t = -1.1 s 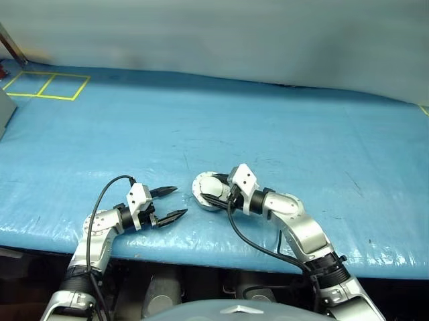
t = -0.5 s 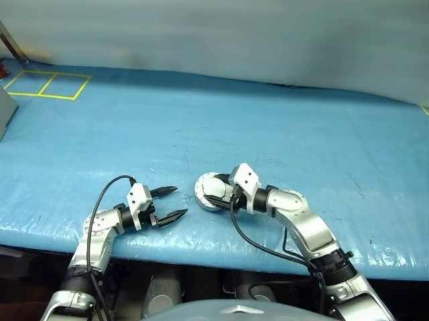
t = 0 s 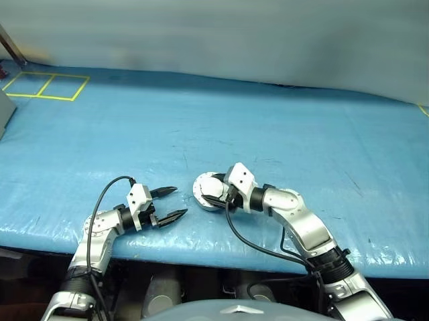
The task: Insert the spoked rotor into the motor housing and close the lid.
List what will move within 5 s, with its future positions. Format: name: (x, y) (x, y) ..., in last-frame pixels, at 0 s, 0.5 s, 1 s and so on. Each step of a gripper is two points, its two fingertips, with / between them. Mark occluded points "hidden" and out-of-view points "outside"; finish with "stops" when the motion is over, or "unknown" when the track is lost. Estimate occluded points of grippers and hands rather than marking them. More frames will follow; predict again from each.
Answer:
round silver motor housing: (211, 193) (212, 193) (213, 193) (214, 193) (215, 193) (215, 193) (215, 193) (218, 181) (215, 164) (208, 159) (202, 160)
round silver lid: (211, 189) (212, 189) (213, 189) (214, 189) (215, 189) (215, 189) (215, 189) (217, 177) (215, 160) (208, 156) (202, 156)
left gripper: (178, 188)/(188, 210) (182, 179)/(192, 195) (192, 182)/(196, 188) (201, 186)/(202, 188) (202, 186)/(203, 188) (202, 187)/(203, 189) (202, 186)/(203, 188) (191, 171)/(195, 174) (195, 165)/(196, 170) (202, 164)/(200, 171) (202, 157)/(199, 167)
right gripper: (211, 176)/(201, 196) (212, 176)/(202, 196) (212, 176)/(203, 196) (214, 176)/(204, 196) (227, 173)/(212, 187) (230, 185)/(221, 186) (228, 194)/(225, 190) (233, 182)/(231, 176) (233, 167)/(231, 159) (227, 162)/(224, 154) (222, 162)/(218, 153)

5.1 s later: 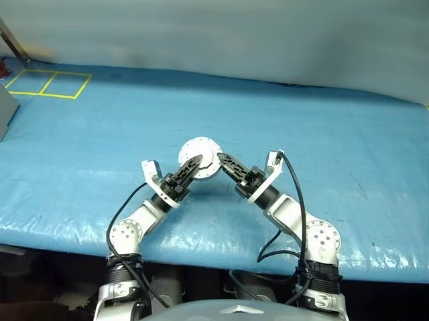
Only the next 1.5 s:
round silver motor housing: (200, 160) (188, 154) (171, 148) (154, 141)
round silver lid: (200, 156) (188, 150) (171, 144) (154, 137)
left gripper: (202, 155)/(199, 167) (188, 147)/(185, 158) (169, 137)/(167, 148) (149, 127)/(148, 138)
right gripper: (221, 162)/(217, 153) (224, 161)/(221, 151) (227, 159)/(224, 149) (230, 156)/(227, 146)

